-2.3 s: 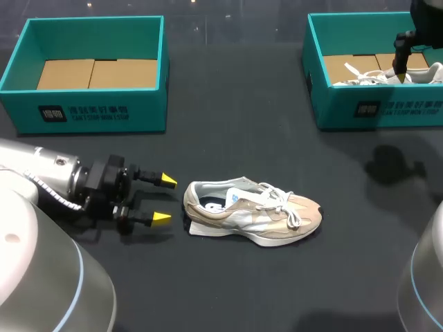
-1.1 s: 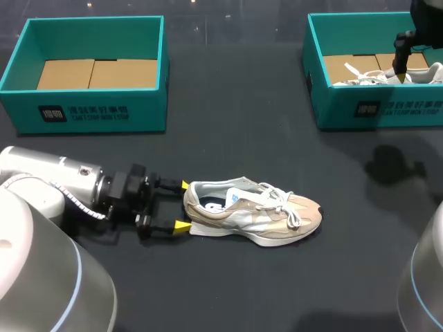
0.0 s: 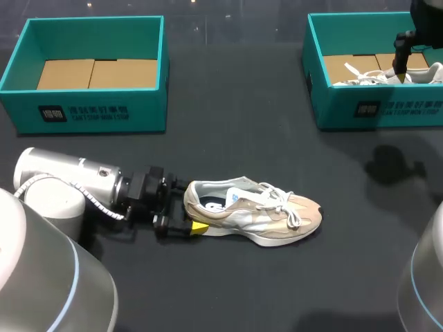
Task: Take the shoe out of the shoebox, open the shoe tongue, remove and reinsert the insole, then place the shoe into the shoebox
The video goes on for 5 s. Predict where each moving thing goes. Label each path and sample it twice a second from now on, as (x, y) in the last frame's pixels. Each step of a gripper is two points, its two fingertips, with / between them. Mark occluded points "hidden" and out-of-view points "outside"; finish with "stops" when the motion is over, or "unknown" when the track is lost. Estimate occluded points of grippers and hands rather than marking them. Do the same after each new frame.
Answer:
robot's right gripper: (402, 82)/outside (402, 82)/outside (402, 82)/outside (402, 82)/outside (372, 91)/(417, 88) (336, 107)/(382, 103) (296, 141)/(341, 137) (268, 153)/(313, 148) (244, 180)/(287, 178) (238, 184)/(281, 181) (225, 195)/(266, 188)

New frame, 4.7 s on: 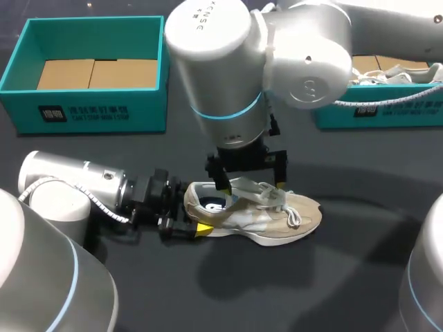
robot's right gripper: (231, 193)/(274, 188) (224, 197)/(264, 190) (217, 201)/(256, 193) (220, 205)/(254, 194) (229, 205)/(253, 195) (236, 205)/(254, 197) (244, 198)/(260, 191) (251, 193)/(267, 188) (243, 204)/(260, 199) (254, 198)/(268, 195) (260, 198)/(271, 197)

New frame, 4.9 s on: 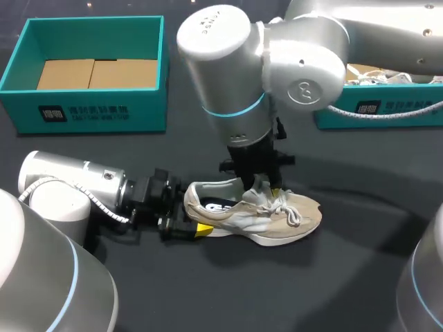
robot's right gripper: (258, 196)/(272, 195) (265, 194)/(266, 194) (275, 194)/(277, 194) (287, 198)/(288, 198) (300, 206)/(302, 206) (307, 203)/(325, 208) (316, 192)/(335, 196) (287, 156)/(306, 153) (248, 150)/(248, 150) (230, 165)/(230, 165) (223, 178)/(223, 177)

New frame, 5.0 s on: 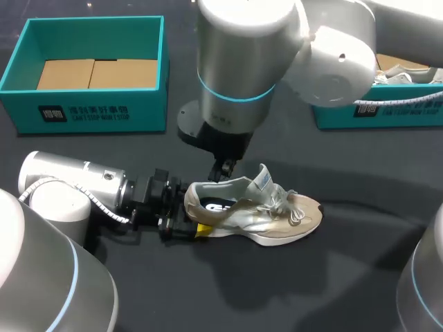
robot's right gripper: (223, 178)/(223, 177) (209, 187)/(209, 187) (209, 201)/(209, 201) (213, 202)/(213, 202) (217, 211)/(217, 211) (234, 216)/(236, 212) (240, 221)/(246, 208) (240, 224)/(245, 210) (240, 225)/(242, 219) (241, 222)/(241, 220) (245, 215)/(245, 212)

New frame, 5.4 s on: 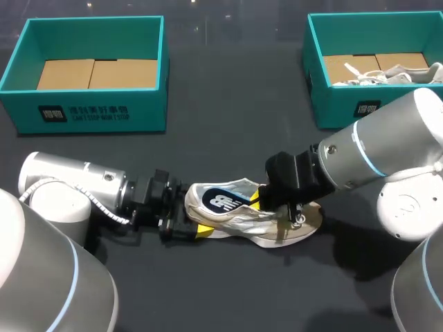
black insole with white logo: (255, 212) (249, 209) (230, 202) (223, 200) (221, 199) (221, 199) (221, 199) (221, 199) (216, 196) (208, 183) (200, 168)
robot's right gripper: (251, 209)/(250, 207) (240, 202)/(239, 200) (220, 195)/(219, 193) (215, 196)/(213, 188) (215, 197)/(213, 183) (213, 197)/(211, 185) (212, 200)/(211, 191) (207, 199)/(207, 193) (198, 197)/(198, 196) (194, 195)/(194, 193) (174, 164)/(173, 162)

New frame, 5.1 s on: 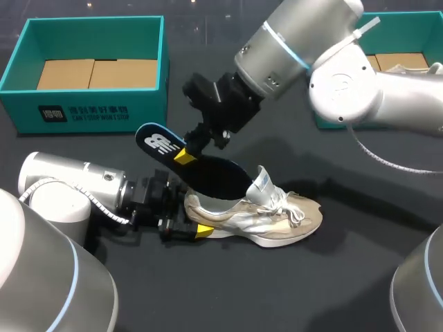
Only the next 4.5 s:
black insole with white logo: (199, 166) (210, 151) (229, 113) (255, 100) (282, 97) (312, 96) (317, 110) (322, 122) (326, 133) (331, 134)
robot's right gripper: (177, 163)/(177, 162) (177, 145)/(177, 144) (215, 109)/(215, 107) (251, 78)/(251, 77) (276, 86)/(276, 85) (302, 82)/(301, 81) (308, 95)/(307, 94) (314, 107)/(313, 106) (317, 118)/(317, 117) (321, 118)/(321, 117)

